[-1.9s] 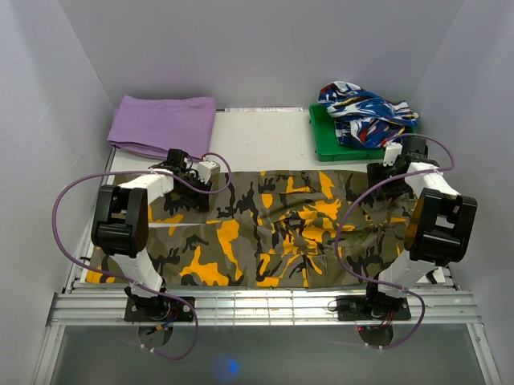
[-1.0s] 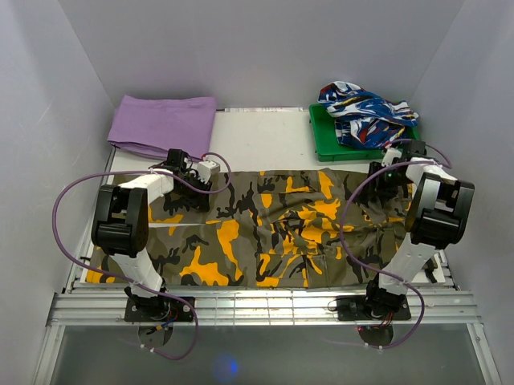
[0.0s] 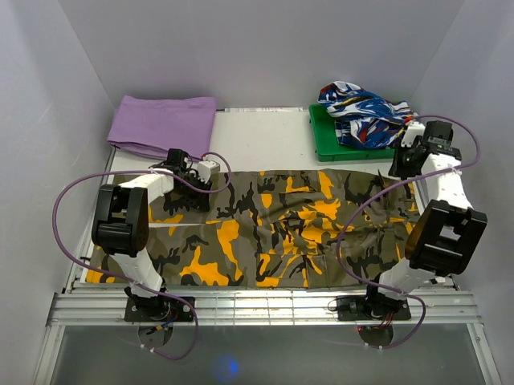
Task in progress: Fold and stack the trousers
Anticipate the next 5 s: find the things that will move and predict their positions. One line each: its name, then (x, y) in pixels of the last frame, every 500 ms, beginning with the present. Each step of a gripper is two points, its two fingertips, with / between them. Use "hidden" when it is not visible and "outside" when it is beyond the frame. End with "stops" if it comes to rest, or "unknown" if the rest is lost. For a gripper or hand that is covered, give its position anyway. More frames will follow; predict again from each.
robot's left gripper: (207, 208)/(209, 209) (207, 208)/(209, 209) (206, 208)/(209, 209) (206, 208)/(209, 209) (202, 207)/(209, 212) (164, 176)/(177, 181) (134, 159)/(144, 165) (126, 165)/(138, 172) (126, 170)/(136, 178) (128, 165)/(137, 175) (129, 171)/(136, 181)
robot's right gripper: (390, 173)/(390, 173) (372, 200)/(372, 200) (390, 168)/(390, 168) (387, 192)/(387, 192) (377, 198)/(377, 198) (373, 189)/(384, 186) (385, 167)/(395, 162) (385, 183)/(399, 171) (387, 184)/(390, 181) (388, 183)/(388, 183) (388, 185)/(388, 185)

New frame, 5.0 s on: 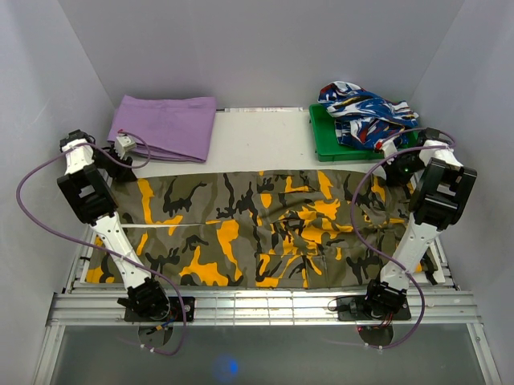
camouflage trousers: (263, 230) (263, 230) (263, 230) (265, 229) (264, 234) (262, 242) (265, 230) (266, 223) stops
robot's left gripper: (129, 171)/(136, 180) (128, 172)/(135, 182) (125, 174)/(129, 181) (130, 181)/(130, 181) (111, 175)/(111, 175) (108, 241)/(108, 241) (125, 237)/(125, 237) (121, 181)/(121, 181) (104, 158)/(104, 158) (113, 233)/(113, 233) (107, 219)/(107, 219)
robot's right gripper: (388, 185)/(388, 185) (388, 184)/(388, 184) (389, 182)/(389, 182) (396, 171)/(396, 171) (408, 176)/(408, 176) (400, 233)/(400, 233) (400, 235)/(400, 235) (409, 195)/(409, 195) (424, 180)/(424, 180) (405, 248)/(405, 248) (415, 225)/(415, 225)

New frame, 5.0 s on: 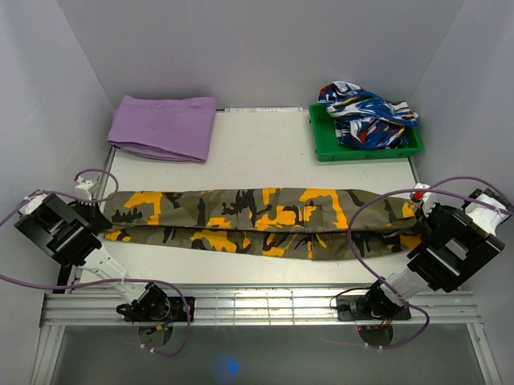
robot's left gripper: (110, 224)/(110, 224) (101, 210)/(101, 210) (102, 230)/(115, 236) (81, 204)/(101, 208) (143, 207)/(162, 220) (187, 222)/(201, 239) (198, 220)/(209, 242) (202, 220)/(212, 242) (202, 219)/(212, 242) (202, 219)/(212, 242) (200, 226)/(209, 249)
robot's right gripper: (413, 229)/(413, 229) (414, 235)/(414, 235) (410, 255)/(417, 244) (373, 217)/(379, 199) (313, 239)/(315, 225) (310, 252)/(311, 233) (310, 241)/(310, 238) (311, 241)/(311, 239) (314, 238)/(314, 237) (320, 250)/(320, 249) (321, 271)/(320, 251)

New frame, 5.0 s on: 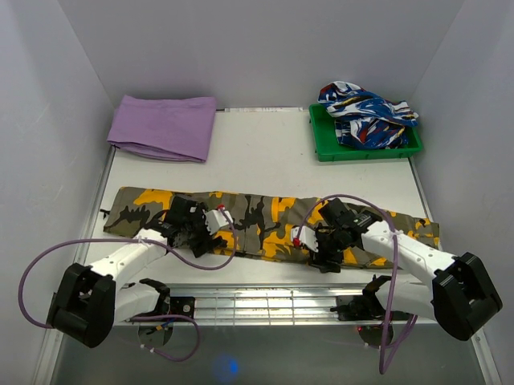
camouflage trousers: (272, 228) (272, 227) (268, 222) (261, 220) (247, 214) (243, 211) stops
robot's left gripper: (200, 224)/(210, 247) (201, 226)/(211, 244) (179, 220)/(188, 223) (169, 221)/(183, 226) (183, 229)/(194, 237) (184, 227)/(196, 234) stops
robot's right gripper: (321, 270)/(320, 253) (342, 234)/(349, 216) (379, 217)/(392, 206) (393, 231)/(406, 228) (372, 217)/(382, 213) (399, 219)/(419, 221) (387, 228)/(401, 236) (390, 231)/(394, 234) (398, 225)/(401, 226) (397, 225)/(401, 226) (401, 215)/(401, 215)

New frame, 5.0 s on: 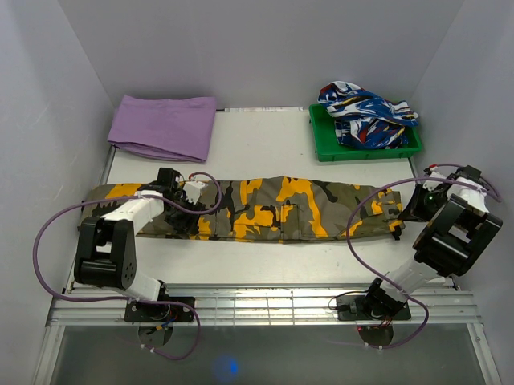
camouflage trousers: (243, 210) (243, 209) (243, 209) (243, 209) (243, 209) (244, 210) (246, 219) (248, 230) stops
robot's left gripper: (183, 227)/(195, 233) (183, 228)/(193, 233) (185, 226)/(200, 237) (220, 192)/(231, 208) (253, 177)/(264, 191) (263, 184)/(268, 189) (264, 215)/(265, 217) (254, 197)/(265, 217) (239, 172)/(258, 188) (233, 169)/(252, 180) (238, 172)/(256, 179)
robot's right gripper: (400, 218)/(400, 218) (402, 214)/(402, 214) (396, 223)/(406, 224) (381, 187)/(395, 182) (368, 190)/(380, 184) (373, 186)/(373, 185) (372, 200)/(379, 195) (332, 172)/(341, 160) (293, 190)/(297, 185) (290, 203)/(293, 197) (296, 199)/(296, 199)

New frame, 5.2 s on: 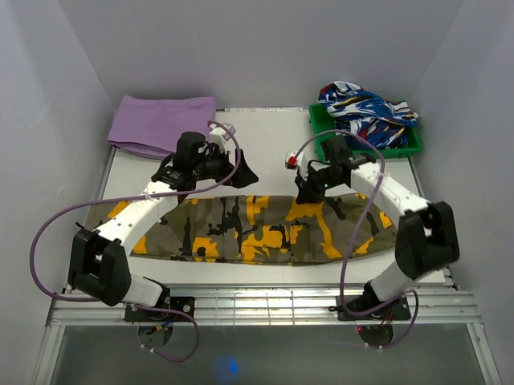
camouflage trousers: (249, 229) (251, 234) (257, 236) (255, 236) (256, 237) stops
robot's left gripper: (241, 173)/(258, 178) (264, 202)/(278, 205) (280, 209)/(294, 212) (298, 219)/(311, 221) (310, 221)/(321, 216) (309, 208)/(316, 202) (307, 211)/(313, 205) (316, 221)/(323, 213) (323, 214)/(331, 205) (304, 217)/(315, 209) (304, 227)/(316, 226)
robot's right gripper: (296, 202)/(296, 202) (302, 223)/(302, 223) (308, 225)/(308, 225) (303, 221)/(303, 221) (301, 225)/(301, 219) (323, 215)/(327, 202) (355, 226)/(361, 217) (371, 225)/(371, 225) (371, 228)/(371, 228) stops

